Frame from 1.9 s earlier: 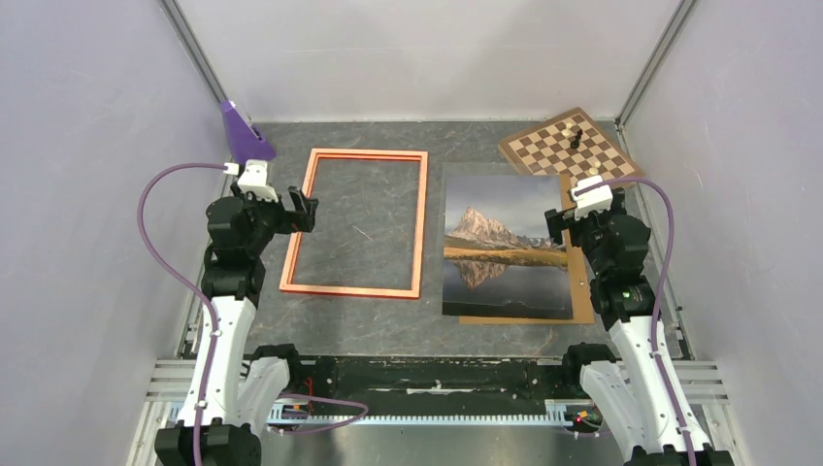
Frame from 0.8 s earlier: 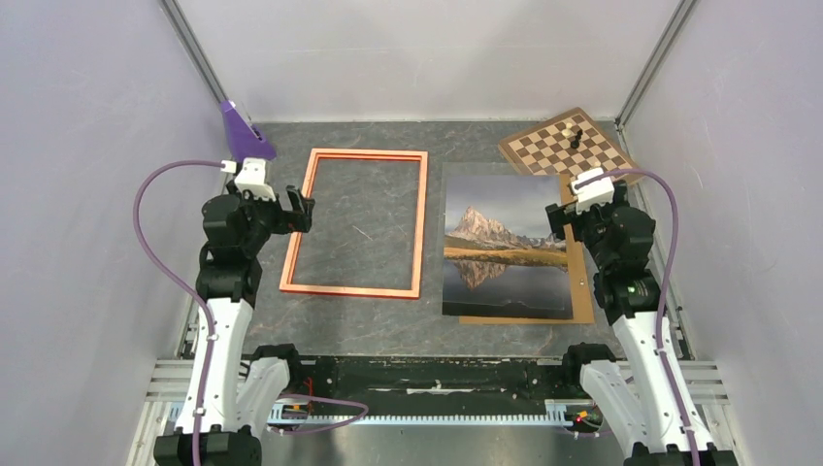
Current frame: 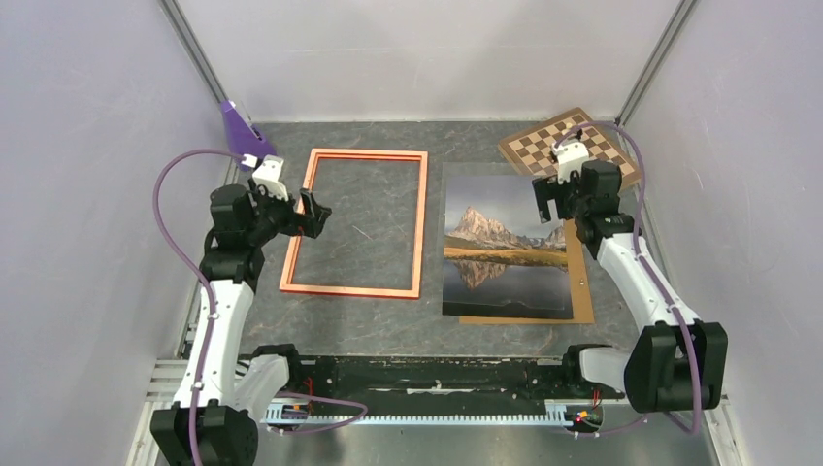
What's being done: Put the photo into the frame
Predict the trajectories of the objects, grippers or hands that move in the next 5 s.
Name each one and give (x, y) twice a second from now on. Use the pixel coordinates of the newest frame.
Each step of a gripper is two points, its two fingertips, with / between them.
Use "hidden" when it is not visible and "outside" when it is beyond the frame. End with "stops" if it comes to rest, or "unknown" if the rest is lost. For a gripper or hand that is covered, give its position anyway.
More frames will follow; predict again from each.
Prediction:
robot's left gripper: (296, 201)/(329, 209) (357, 215)/(381, 231) (421, 220)/(443, 227) (443, 185)/(466, 188) (438, 198)/(462, 199) (442, 212)/(463, 212) (441, 221)/(457, 220) (441, 227)/(451, 224) (445, 226)/(452, 223) (453, 228)/(458, 225) (461, 231)/(463, 230)
robot's right gripper: (541, 202)/(578, 190) (535, 241)/(568, 221) (531, 254)/(562, 234) (528, 255)/(558, 234) (526, 259)/(555, 239) stops

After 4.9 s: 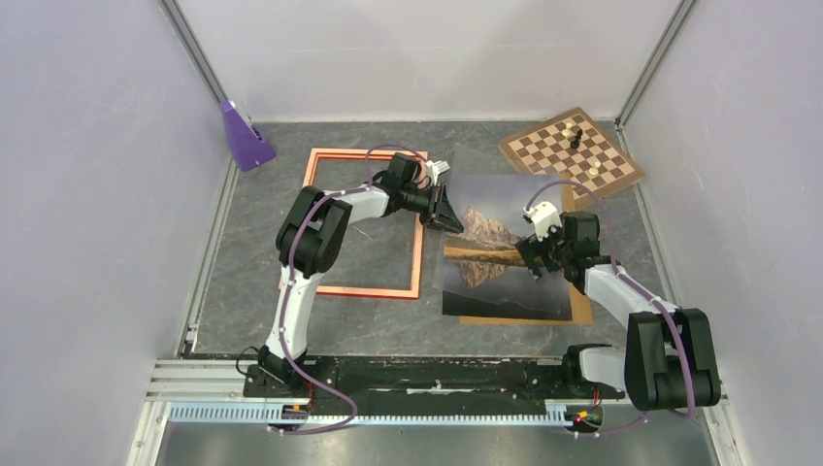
clear plastic sheet: (502, 228) (502, 226) (487, 212) (445, 201) (394, 199) (374, 209) (379, 210) (378, 210) stops
robot's left gripper: (461, 231)/(464, 230) (462, 231)/(462, 231) (448, 208)/(448, 208) (410, 197)/(410, 197) (360, 202)/(360, 202) (345, 220)/(345, 220) (339, 218)/(339, 218) (340, 220)/(340, 220) (339, 222)/(339, 222) (329, 231)/(329, 231) (326, 232)/(326, 232)
robot's right gripper: (528, 262)/(558, 242) (533, 248)/(566, 229) (535, 221)/(570, 202) (526, 227)/(559, 205) (490, 232)/(518, 207) (453, 225)/(478, 204) (433, 228)/(456, 211) (431, 247)/(448, 232) (427, 249)/(438, 234) (434, 243)/(441, 232) (432, 243)/(437, 235)

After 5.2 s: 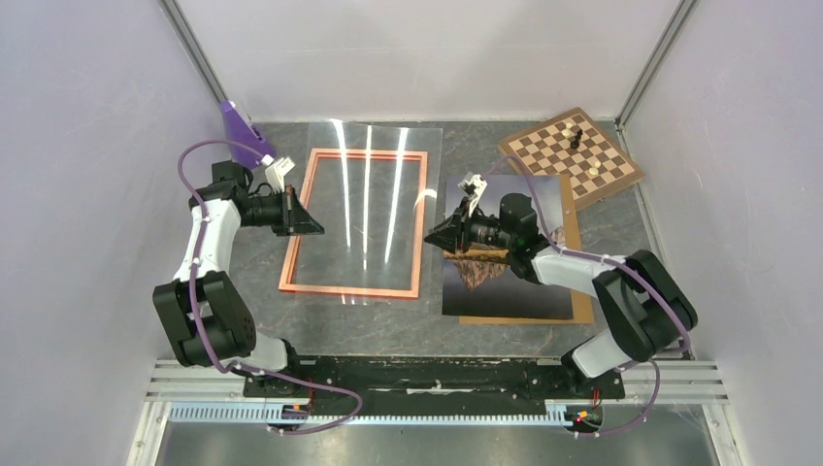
clear plastic sheet: (370, 211) (362, 208) (357, 201) (356, 198) (357, 195) (360, 188) (359, 188) (359, 190) (361, 193) stops
robot's left gripper: (324, 230)/(324, 230) (320, 226)/(320, 226) (317, 215)/(317, 215) (316, 207)/(316, 207) (314, 201)/(314, 201) (317, 197)/(317, 197) (314, 190)/(314, 190) (315, 196)/(315, 196) stops
robot's right gripper: (424, 239)/(428, 233) (419, 229)/(419, 229) (412, 218)/(412, 218) (408, 215)/(408, 215) (410, 218)/(410, 218) (415, 208)/(415, 208) (414, 205)/(414, 205) (415, 211)/(415, 211) stops

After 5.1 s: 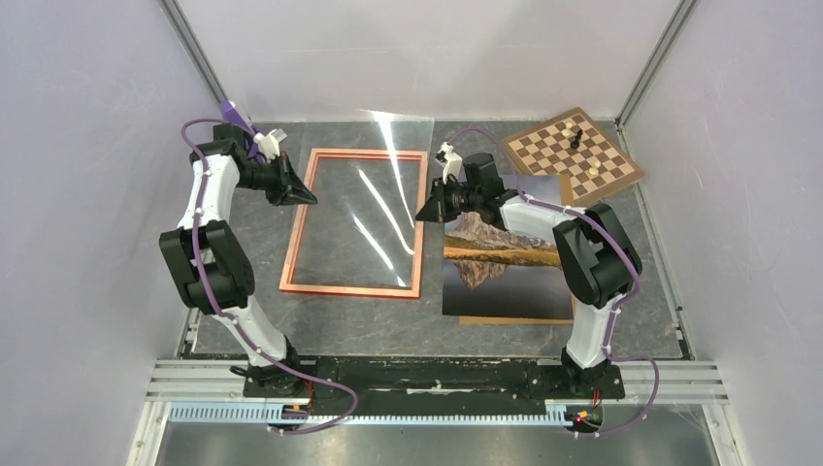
clear plastic sheet: (363, 197) (363, 198) (363, 199) (364, 204) (365, 207) (365, 209) (366, 210) stops
robot's left gripper: (316, 200)/(316, 200) (316, 201)/(316, 201) (316, 205)/(316, 205) (317, 213)/(317, 213) (318, 219)/(318, 219) (319, 220)/(319, 220) (320, 220)/(320, 220) (321, 222)/(321, 222) (322, 224)/(322, 224) (322, 229)/(322, 229) (320, 231)/(321, 230)

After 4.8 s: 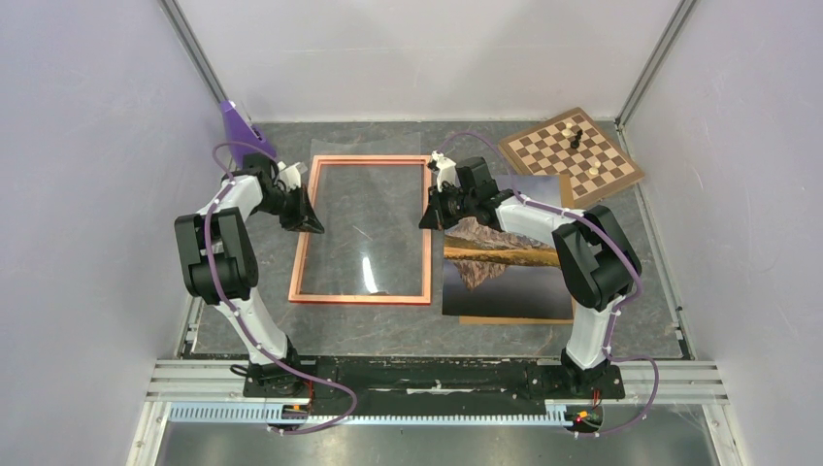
robot's left gripper: (321, 231)/(321, 230) (318, 232)/(321, 231) (316, 233)/(321, 231) (307, 233)/(315, 232) (313, 234)/(313, 234) (320, 231)/(320, 231) (321, 226)/(321, 226) (325, 222)/(325, 222) (327, 216)/(327, 216) stops
robot's right gripper: (422, 224)/(422, 224) (423, 224)/(424, 224) (426, 227)/(426, 227) (431, 228)/(431, 228) (432, 228)/(432, 228) (430, 230)/(439, 226) (431, 232)/(442, 227) (436, 235)/(446, 230) (439, 234)/(449, 228) stops

